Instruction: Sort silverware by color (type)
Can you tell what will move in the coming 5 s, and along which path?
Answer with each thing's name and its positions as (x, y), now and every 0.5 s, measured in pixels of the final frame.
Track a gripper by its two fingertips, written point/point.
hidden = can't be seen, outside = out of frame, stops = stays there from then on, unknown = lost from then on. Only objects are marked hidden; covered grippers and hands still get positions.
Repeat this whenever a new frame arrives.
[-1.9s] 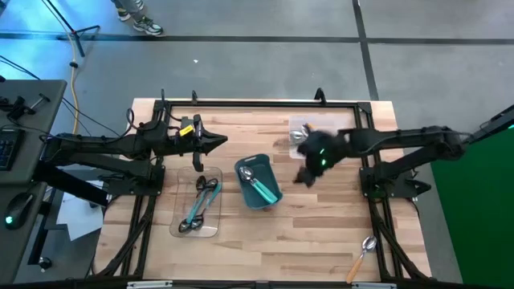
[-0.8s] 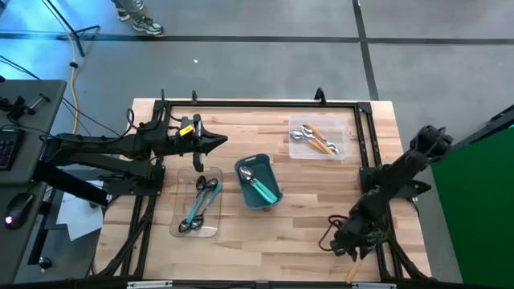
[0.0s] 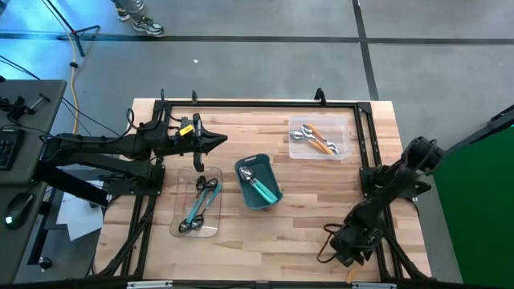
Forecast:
wooden-handled spoon: (361, 258) (355, 254) (348, 249) (339, 241) (326, 235) (322, 234) stops
robot's right gripper: (363, 265)/(368, 261) (363, 265)/(364, 264) (354, 260)/(354, 260) (337, 248)/(337, 248) (320, 240)/(320, 240) (314, 231)/(314, 231) (315, 228)/(315, 228) (317, 227)/(316, 219) (325, 236)/(324, 228) stops

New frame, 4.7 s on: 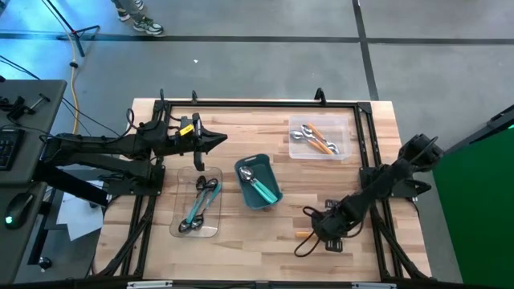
wooden-handled spoon: (321, 234) (320, 230) (320, 228) (321, 230) (316, 231) (273, 180) (263, 142) stops
robot's right gripper: (327, 236)/(327, 228) (326, 234)/(327, 226) (328, 229)/(328, 228) (331, 230)/(331, 230) (320, 231)/(320, 231) (276, 183)/(276, 183) (262, 148)/(262, 148) stops

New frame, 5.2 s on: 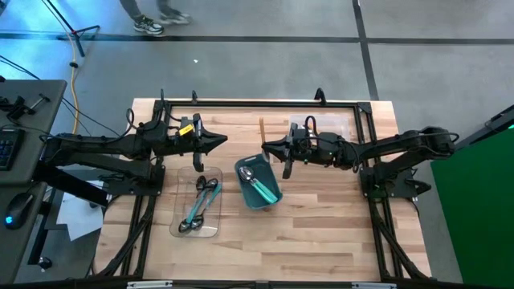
wooden-handled spoon: (264, 140) (284, 136) (314, 130) (318, 124) (318, 120) (321, 122) (324, 124) (323, 130) (320, 134) (318, 137) (316, 139)
robot's right gripper: (263, 145)/(263, 145) (284, 142)/(284, 142) (323, 136)/(323, 136) (320, 129)/(320, 129) (324, 128)/(324, 128) (326, 128)/(326, 128) (329, 130)/(329, 130) (332, 135)/(332, 135) (324, 136)/(324, 136) (322, 139)/(322, 139) (317, 140)/(317, 140)

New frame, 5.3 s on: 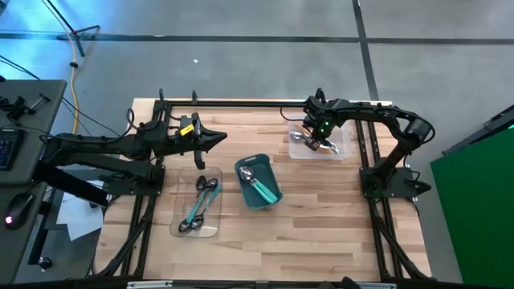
robot's right gripper: (317, 140)/(317, 140) (316, 140)/(316, 140) (316, 143)/(316, 143) (315, 144)/(316, 143) (315, 144)/(317, 142) (314, 146)/(318, 142) (314, 147)/(319, 141) (314, 143)/(319, 137) (323, 136)/(327, 130) (335, 128)/(340, 121) (333, 123)/(338, 116)

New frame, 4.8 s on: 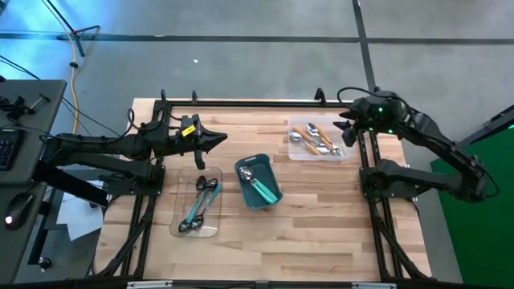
robot's right gripper: (334, 123)/(339, 116) (317, 121)/(319, 115) (298, 137)/(298, 128) (297, 143)/(297, 133) (288, 145)/(289, 135) (290, 141)/(292, 132) (293, 145)/(293, 136) (293, 146)/(293, 136) (293, 144)/(293, 138) (293, 141)/(293, 141) (293, 144)/(293, 144)

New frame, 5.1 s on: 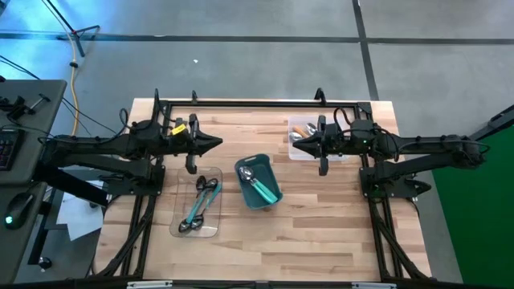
robot's left gripper: (223, 140)/(223, 140) (203, 141)/(203, 141) (195, 145)/(195, 145) (197, 150)/(197, 150) (203, 160)/(203, 160) stops
robot's right gripper: (293, 144)/(293, 144) (293, 146)/(293, 146) (293, 146)/(293, 146) (293, 148)/(293, 148) (294, 151)/(294, 151) (294, 151)/(294, 151) (320, 156)/(320, 156) (335, 151)/(335, 151) (319, 161)/(319, 161) stops

